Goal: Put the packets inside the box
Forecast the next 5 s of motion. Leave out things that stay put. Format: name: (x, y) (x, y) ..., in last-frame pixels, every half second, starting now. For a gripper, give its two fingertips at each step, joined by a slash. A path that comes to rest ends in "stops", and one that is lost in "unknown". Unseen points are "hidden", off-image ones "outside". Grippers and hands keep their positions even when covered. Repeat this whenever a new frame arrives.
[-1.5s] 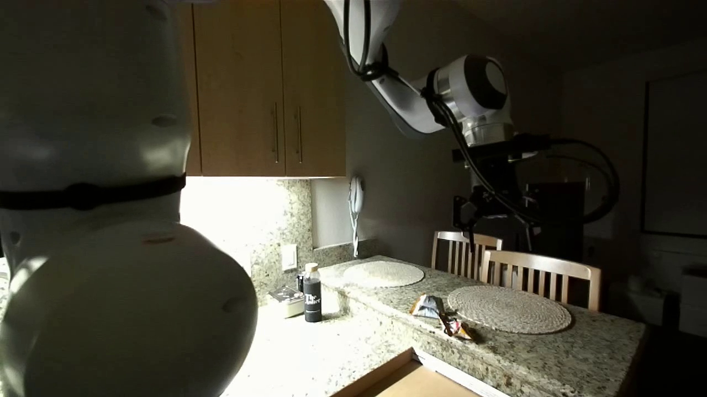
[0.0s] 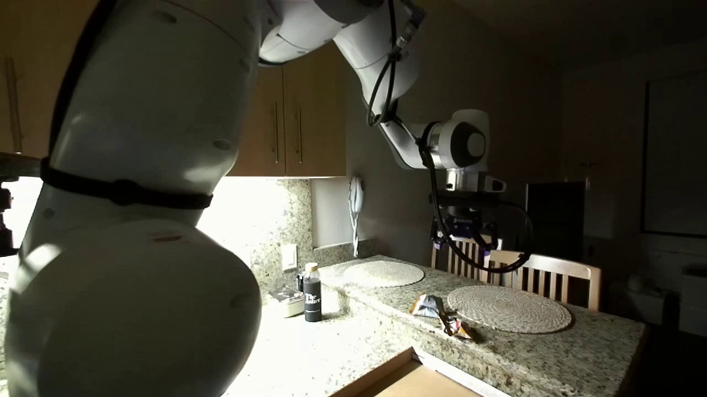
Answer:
orange snack packet: (460, 329) (460, 329) (460, 329) (460, 329) (460, 329) (460, 329) (461, 331) (458, 337) (455, 342) (460, 351) (457, 357)
gripper: (481, 265)/(444, 259) (461, 273)/(430, 271) (462, 291)/(432, 288) (458, 297)/(429, 293) (459, 319)/(429, 315) (475, 323)/(445, 318) (468, 345)/(441, 338) (455, 349)/(443, 344) (445, 359)/(443, 357) (452, 372)/(447, 363) (461, 379)/(446, 357)

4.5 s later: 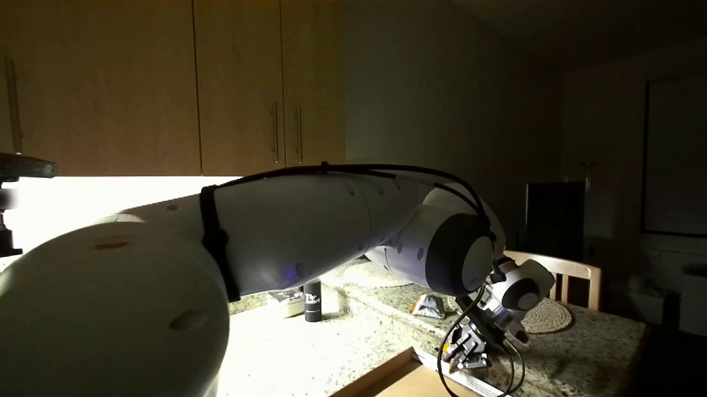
orange snack packet: (461, 351) (458, 357) (448, 365) (439, 374) (434, 378) stops
gripper: (452, 371)/(447, 364) (460, 378)/(446, 357) (468, 369)/(445, 343) (441, 345)/(419, 320) (428, 327)/(401, 306) (437, 251)/(403, 252) (451, 253)/(421, 261) (458, 261)/(429, 269) (447, 259)/(419, 263) (435, 270)/(409, 269) (438, 289)/(412, 287)

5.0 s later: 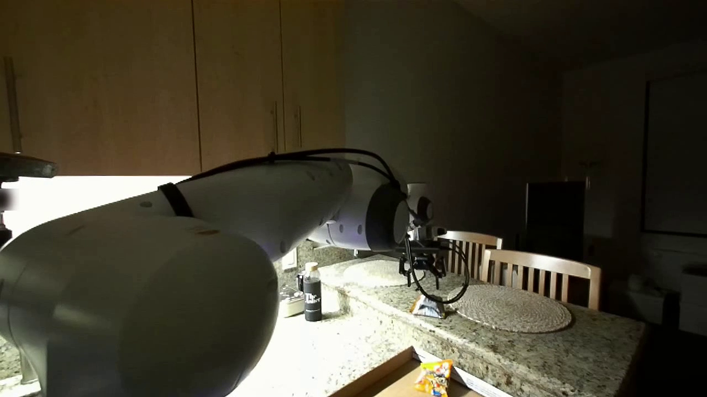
silver-blue snack packet: (428, 307) (428, 307) (428, 307) (428, 306) (432, 306) (433, 307) (432, 307) (432, 307) (434, 307) (436, 309) (446, 304)
gripper: (438, 289)/(412, 287) (436, 283)/(410, 283) (435, 297)/(410, 296) (432, 303)/(416, 303) (425, 308)/(423, 308) (428, 321)/(427, 321) (439, 280)/(425, 280) (446, 277)/(423, 277) (452, 299)/(428, 299) (449, 320)/(429, 318) (453, 316)/(446, 314)

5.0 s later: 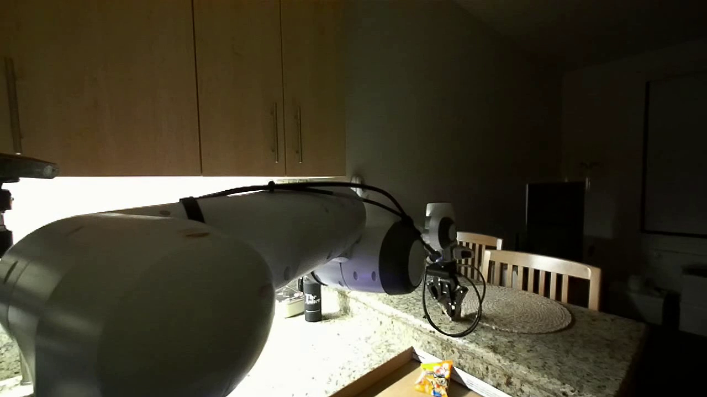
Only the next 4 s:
silver-blue snack packet: (446, 304) (432, 298) (407, 287) (390, 288) hidden hidden hidden hidden hidden
gripper: (453, 316)/(446, 314) (429, 306)/(426, 305) (403, 285)/(400, 284) (380, 249)/(366, 246) (395, 227)/(370, 222) (409, 203)/(382, 207) (418, 193)/(391, 204) (444, 204)/(419, 206) (477, 202)/(447, 210)

